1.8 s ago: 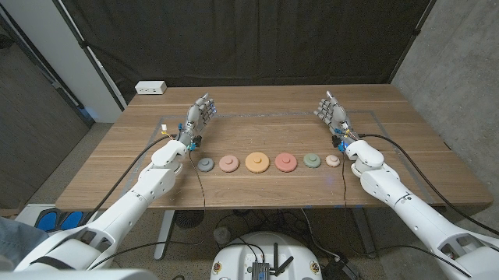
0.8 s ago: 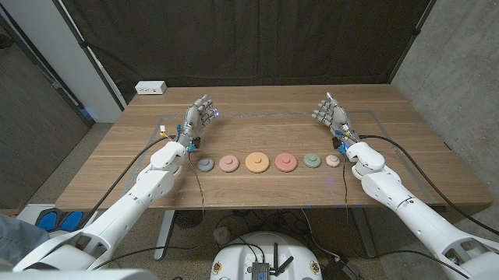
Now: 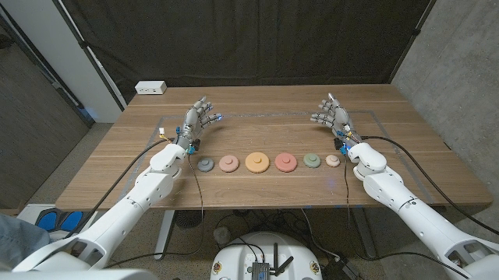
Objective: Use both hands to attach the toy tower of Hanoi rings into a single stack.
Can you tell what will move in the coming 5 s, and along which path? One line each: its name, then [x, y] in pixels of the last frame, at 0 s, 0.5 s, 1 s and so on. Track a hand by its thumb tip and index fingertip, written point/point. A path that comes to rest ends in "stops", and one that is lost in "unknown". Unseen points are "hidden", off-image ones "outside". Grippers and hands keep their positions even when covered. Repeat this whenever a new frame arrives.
left robot hand: [205, 97]/[211, 103] [205, 99]/[211, 104] [206, 100]/[211, 104] [207, 100]/[211, 104] [208, 101]/[210, 104] [211, 103]/[210, 104] [215, 106]/[210, 104] [219, 108]/[211, 103] [220, 109]/[210, 102] [222, 111]/[210, 100] [224, 112]/[211, 99]
right robot hand: [329, 94]/[322, 101] [329, 95]/[320, 103] [330, 95]/[322, 103] [328, 96]/[322, 103] [327, 97]/[321, 103] [324, 100]/[322, 103] [321, 103]/[323, 102] [317, 107]/[325, 101] [314, 109]/[324, 99] stops

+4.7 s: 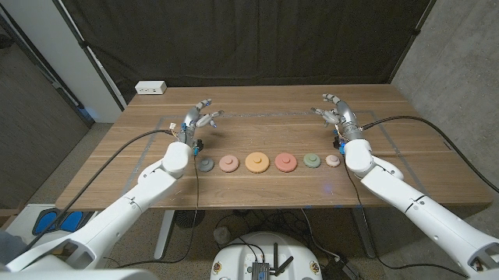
left robot hand: [223, 112]/[211, 100] [225, 113]/[212, 99] [225, 115]/[212, 100] [224, 117]/[211, 102] [222, 119]/[209, 103] [221, 121]/[210, 105] [221, 122]/[211, 108] [220, 124]/[211, 109] [219, 125]/[211, 110] stops
right robot hand: [311, 109]/[323, 96] [313, 110]/[325, 94] [313, 114]/[324, 96] [313, 116]/[325, 97] [312, 118]/[321, 98] [312, 120]/[320, 101] [312, 123]/[319, 105] [311, 124]/[317, 107] [310, 125]/[315, 109] [310, 129]/[316, 112] [312, 133]/[316, 116]

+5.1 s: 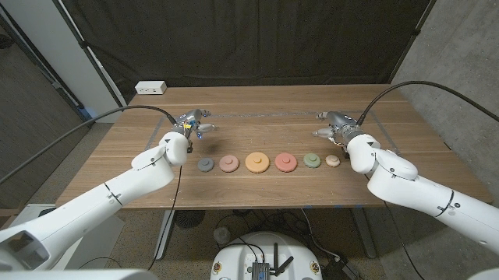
right robot hand: [312, 134]/[317, 117] [314, 138]/[319, 121] [314, 143]/[320, 124] [314, 150]/[319, 129] [311, 155]/[316, 133] [307, 157]/[311, 134] [303, 157]/[306, 134] [296, 157]/[299, 134] [290, 158]/[294, 134] [286, 160]/[290, 135] [282, 161]/[288, 136]

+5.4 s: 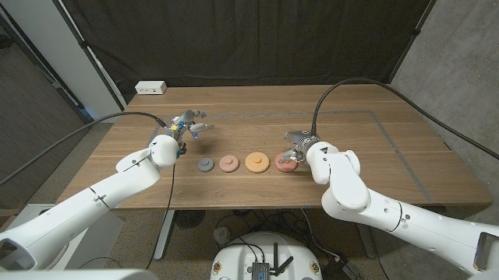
right robot hand: [279, 163]/[285, 137] [279, 165]/[285, 140] [280, 167]/[286, 142] [281, 170]/[287, 146] [282, 172]/[288, 148] [282, 173]/[288, 150] [281, 174]/[288, 152] [282, 173]/[287, 152] [282, 172]/[287, 151] [281, 171]/[286, 150] [281, 168]/[286, 147]

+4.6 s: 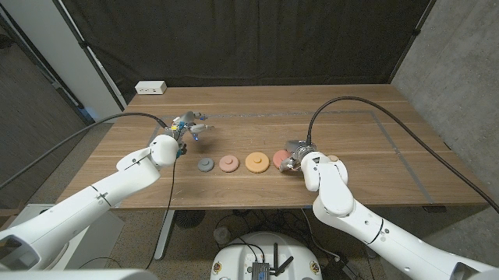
coral red ring: [284, 159] [284, 156] [283, 154] [278, 153] [273, 151] [267, 150] [263, 150] [259, 151] [258, 152] [258, 155] [257, 157]
right robot hand: [281, 170]/[286, 149] [281, 167]/[286, 146] [281, 166]/[285, 145] [276, 164]/[280, 143] [272, 163]/[274, 141] [267, 162]/[267, 140] [264, 161]/[262, 139] [260, 162]/[259, 140] [259, 163]/[257, 141] [258, 165]/[256, 144] [257, 167]/[256, 146]

